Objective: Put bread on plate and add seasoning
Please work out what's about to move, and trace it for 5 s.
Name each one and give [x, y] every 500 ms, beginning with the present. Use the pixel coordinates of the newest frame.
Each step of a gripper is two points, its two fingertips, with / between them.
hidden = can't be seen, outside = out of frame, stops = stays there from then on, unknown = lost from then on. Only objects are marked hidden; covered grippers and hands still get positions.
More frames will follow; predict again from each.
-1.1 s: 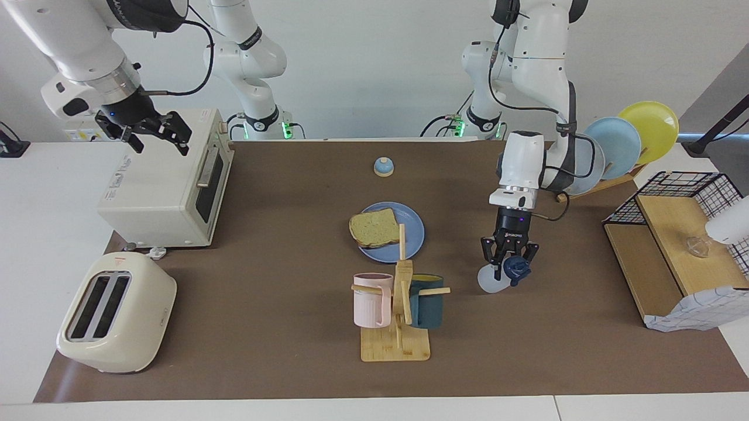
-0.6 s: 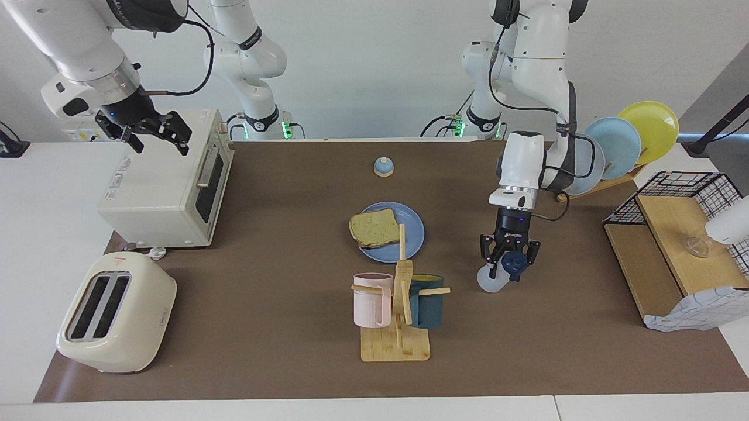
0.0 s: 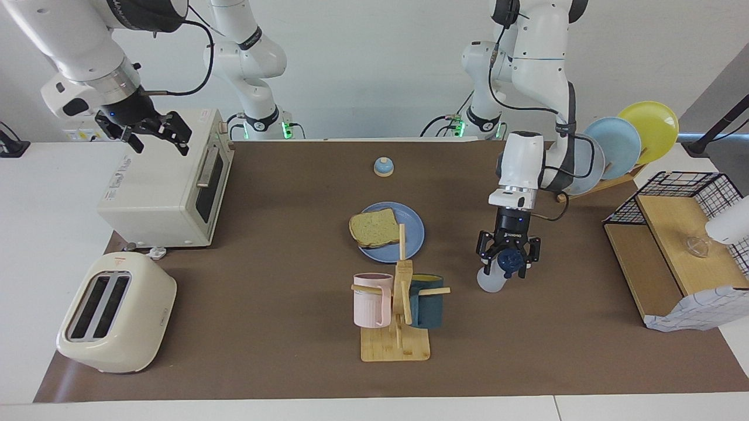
robot's left gripper: [491, 275]/[523, 277] [492, 270]/[525, 273] [489, 262]/[521, 265] [486, 251]/[518, 254] [485, 237]/[516, 240] [491, 224]/[522, 225] [503, 206]/[536, 206] [513, 201]/[548, 199] [523, 197]/[559, 193] [533, 196]/[569, 192] [544, 189]/[582, 183]

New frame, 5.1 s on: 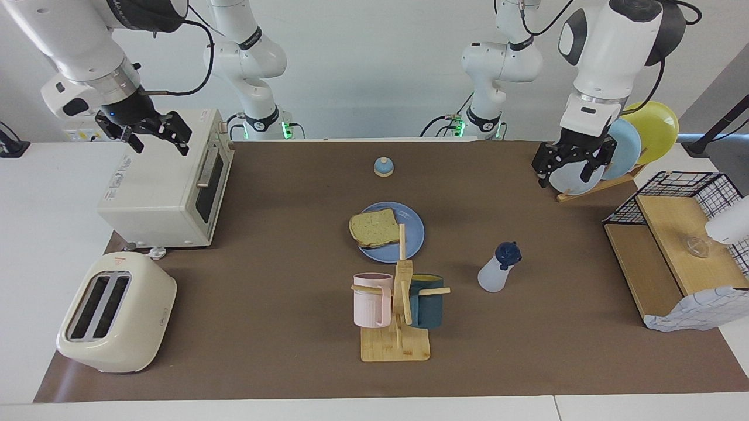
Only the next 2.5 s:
robot's left gripper: [546, 184]/[585, 178] [542, 162]/[581, 158] [529, 151]/[568, 150] [532, 151]/[571, 151] stops

